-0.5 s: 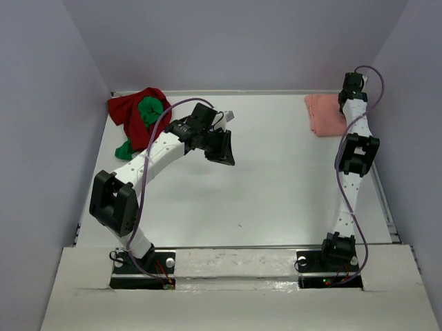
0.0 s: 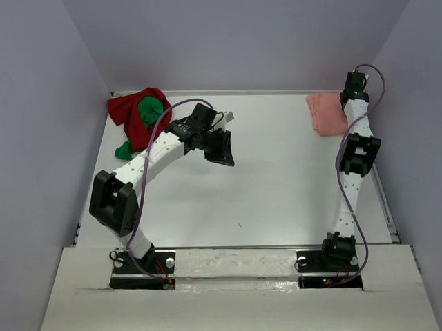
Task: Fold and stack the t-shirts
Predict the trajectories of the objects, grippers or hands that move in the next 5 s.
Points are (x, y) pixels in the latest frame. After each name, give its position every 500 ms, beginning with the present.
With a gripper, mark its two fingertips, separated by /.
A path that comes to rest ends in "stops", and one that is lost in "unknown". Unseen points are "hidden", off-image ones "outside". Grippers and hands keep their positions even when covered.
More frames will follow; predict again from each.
robot's left gripper: (231, 164)/(234, 165) (232, 165)/(234, 165) (225, 157)/(228, 158) (219, 149)/(219, 149) (213, 145)/(213, 145) (216, 152)/(216, 152) (219, 155)/(219, 155) (219, 156)/(219, 156) (204, 144)/(207, 143) (164, 131)/(175, 126) (133, 129)/(144, 124)
robot's right gripper: (356, 112)/(356, 112) (345, 110)/(364, 112) (332, 93)/(349, 95) (310, 104)/(310, 104) (309, 98)/(309, 98) (320, 101)/(320, 101) (340, 101)/(340, 101) (337, 110)/(337, 110) (321, 97)/(321, 97) (258, 109)/(267, 108) (264, 123)/(273, 122)

